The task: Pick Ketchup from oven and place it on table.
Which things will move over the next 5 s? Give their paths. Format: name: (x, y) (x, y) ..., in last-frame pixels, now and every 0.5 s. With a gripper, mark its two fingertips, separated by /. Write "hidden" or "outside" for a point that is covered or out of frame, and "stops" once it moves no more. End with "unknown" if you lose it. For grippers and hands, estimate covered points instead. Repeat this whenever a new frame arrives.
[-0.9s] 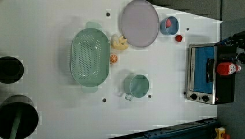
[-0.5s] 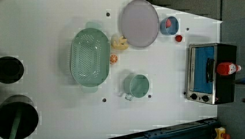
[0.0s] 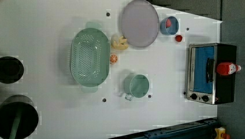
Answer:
red ketchup bottle: (228, 69) (228, 69) (228, 69) (228, 68) (227, 67) (229, 67) (240, 62) (244, 56) (211, 55) (188, 64) (169, 70)
black two-finger gripper: outside (240, 64)/(244, 82) (238, 61)/(240, 78) (235, 58)/(234, 75) (229, 59)/(229, 74) (231, 61)/(230, 73) outside outside (214, 44)/(218, 61) (188, 55)/(194, 69) (168, 63)/(174, 74)

